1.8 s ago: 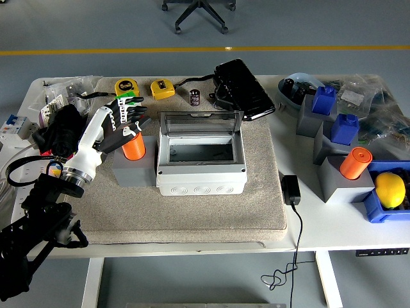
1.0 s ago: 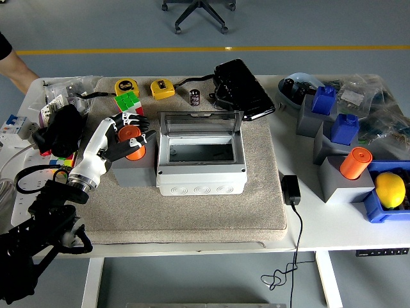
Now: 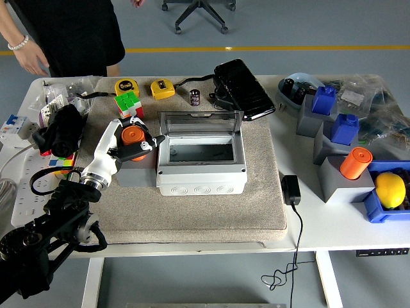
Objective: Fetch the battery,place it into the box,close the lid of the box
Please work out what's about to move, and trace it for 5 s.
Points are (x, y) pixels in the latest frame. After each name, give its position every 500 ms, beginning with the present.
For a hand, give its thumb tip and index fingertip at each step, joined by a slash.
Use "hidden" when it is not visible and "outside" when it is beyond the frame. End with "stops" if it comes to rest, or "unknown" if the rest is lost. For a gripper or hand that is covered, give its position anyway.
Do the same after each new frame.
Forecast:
orange cylindrical battery: (135, 144) (138, 135) (148, 130) (174, 136) (206, 142) (221, 147) (217, 145) (202, 153) (197, 153) stops
five-fingered robot hand: (164, 137)/(152, 139) (165, 122)/(155, 128) (179, 125)/(166, 127) (211, 151)/(194, 136) (243, 165)/(225, 137) (258, 171)/(240, 140) (255, 165)/(236, 137) (257, 169)/(245, 144) (268, 163)/(255, 137) (247, 143)/(234, 122) (216, 137)/(201, 121)
human hand on the left: (49, 66)/(46, 74) (76, 62)/(73, 68) (100, 59)/(97, 64) (110, 61)/(108, 67) (108, 68)/(106, 73) stops
human hand on the right: (133, 4)/(137, 7) (169, 48)/(173, 58) (189, 90)/(195, 104) (187, 112)/(195, 127) stops

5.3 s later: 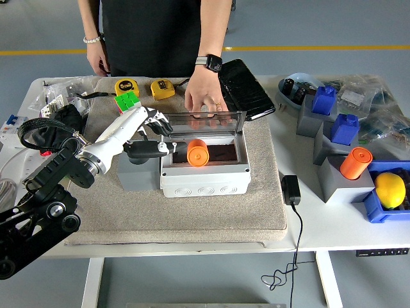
orange cylindrical battery: (197, 153) (197, 153) (210, 153) (219, 153) (220, 153) (220, 153) (219, 154) (218, 156) (211, 156) (207, 155) (207, 155)
five-fingered robot hand: (186, 146)/(172, 131) (200, 169)/(185, 151) (230, 169)/(216, 153) (253, 147)/(240, 135) (248, 114)/(237, 102) (249, 125)/(238, 113) (257, 157)/(248, 143) (260, 164)/(251, 150) (260, 160)/(251, 147) (252, 121)/(243, 107) (241, 110)/(228, 95)

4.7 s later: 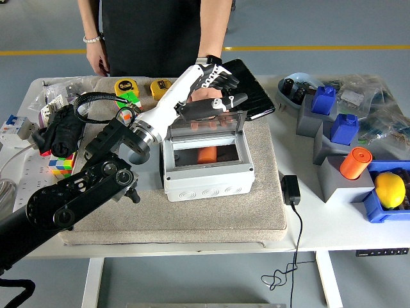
transparent hinged box lid: (204, 126) (204, 126) (209, 136) (208, 145) (208, 152) stops
five-fingered robot hand: (247, 97)/(238, 82) (238, 119)/(222, 103) (242, 140)/(230, 126) (215, 96)/(205, 87) (178, 60)/(173, 58) (109, 54)/(114, 61) (84, 50)/(89, 58) (74, 50)/(79, 57) (66, 55)/(72, 62) (69, 62)/(75, 70) (74, 70)/(79, 77)
human hand on the left: (109, 70)/(107, 76) (109, 70)/(107, 76) (110, 69)/(108, 75) (107, 47)/(105, 53) (104, 30)/(103, 35) outside outside outside outside outside outside
human hand on the right: (189, 109)/(195, 129) (188, 109)/(194, 128) (190, 104)/(195, 126) (158, 88)/(162, 110) (133, 76)/(135, 96) outside outside outside outside outside outside

